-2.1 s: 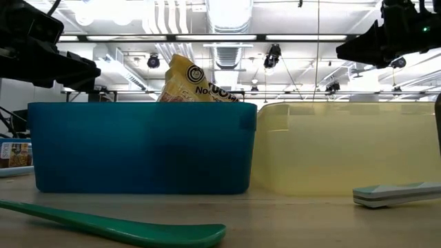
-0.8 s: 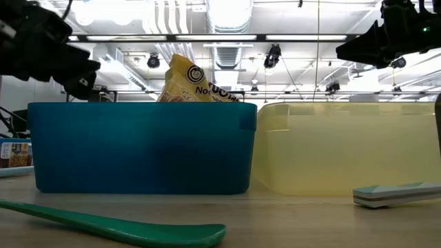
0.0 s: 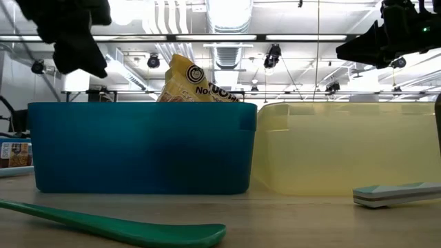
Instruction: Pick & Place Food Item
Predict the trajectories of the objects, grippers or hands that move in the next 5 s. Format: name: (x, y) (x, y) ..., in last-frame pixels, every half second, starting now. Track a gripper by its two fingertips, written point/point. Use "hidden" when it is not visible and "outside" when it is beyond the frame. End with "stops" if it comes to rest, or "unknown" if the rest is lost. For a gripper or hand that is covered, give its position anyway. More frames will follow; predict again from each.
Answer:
green spoon: (114, 228) (114, 228) (114, 228) (114, 228) (114, 228) (114, 228) (114, 228) (114, 228) (109, 208) (96, 156) (108, 167)
robot's left gripper: (107, 76)/(106, 68) (97, 59)/(99, 51) (56, 43)/(55, 11) outside outside outside outside outside outside outside outside

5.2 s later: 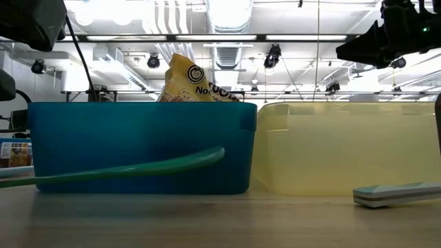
green spoon: (112, 172) (114, 205) stops
yellow snack bag: (193, 117) (193, 117) (193, 117) (193, 117) (193, 117) (193, 117) (198, 115) (202, 114) stops
orange and white snack bag: hidden hidden hidden (14, 17) (74, 23) (122, 58) (119, 96) hidden hidden hidden hidden
robot's left gripper: outside outside outside outside outside (164, 10)/(164, 10) (158, 62)/(158, 62) (158, 68)/(160, 62) (165, 56)/(170, 37) (173, 42)/(185, 23) (180, 55)/(191, 46)

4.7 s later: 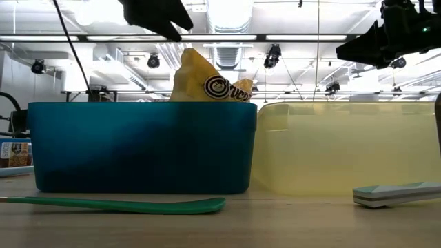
robot's left gripper: (182, 40)/(193, 29) (172, 76)/(182, 71) (166, 90)/(173, 91) (168, 119)/(171, 121) (166, 138)/(168, 141) (165, 145)/(167, 149) (158, 150)/(159, 153) (161, 151)/(161, 151) (163, 147)/(163, 147) (170, 120)/(170, 120) (173, 78)/(173, 78)

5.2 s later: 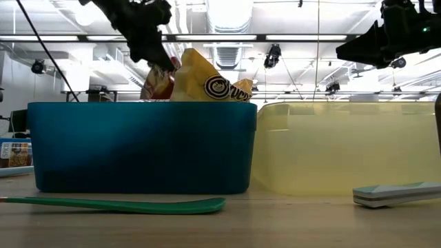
dark red snack bag: (162, 87) (171, 74) hidden hidden hidden hidden hidden hidden hidden hidden hidden
robot's left gripper: (173, 69)/(173, 69) (181, 51)/(181, 51) (188, 80)/(188, 80) (188, 116)/(188, 116) (187, 110)/(193, 108) (186, 95)/(201, 89) (185, 71)/(197, 62) (184, 65)/(194, 57) (166, 76)/(174, 69) (151, 79)/(160, 72) (151, 78)/(161, 72)

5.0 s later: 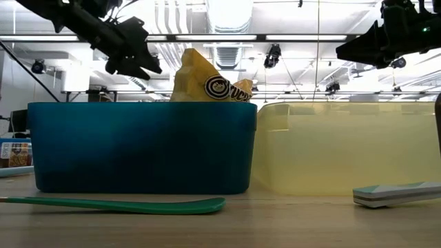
robot's left gripper: (151, 78)/(161, 72) (145, 80)/(156, 74) (133, 91)/(146, 80) (109, 77)/(123, 62) (57, 106)/(78, 98) (19, 123)/(44, 122) (13, 138)/(36, 144) (6, 148)/(26, 157) (11, 149)/(39, 156) (24, 149)/(66, 154) (13, 149)/(63, 155)

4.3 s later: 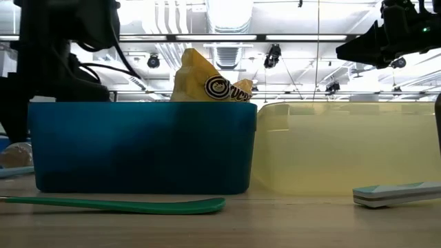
clear spice jar: (20, 156) (20, 156) (20, 156) (20, 156) (20, 156) (20, 156) (20, 156) (23, 155) (24, 155) (62, 132) (109, 104)
robot's left gripper: (22, 149)/(58, 155) (11, 149)/(61, 155) (11, 156)/(63, 161) (13, 163)/(50, 166) (18, 164)/(47, 166) (18, 164)/(48, 166) (18, 164)/(47, 166) (25, 164)/(53, 165) (25, 164)/(53, 165) (43, 142)/(68, 143) (98, 96)/(115, 95)

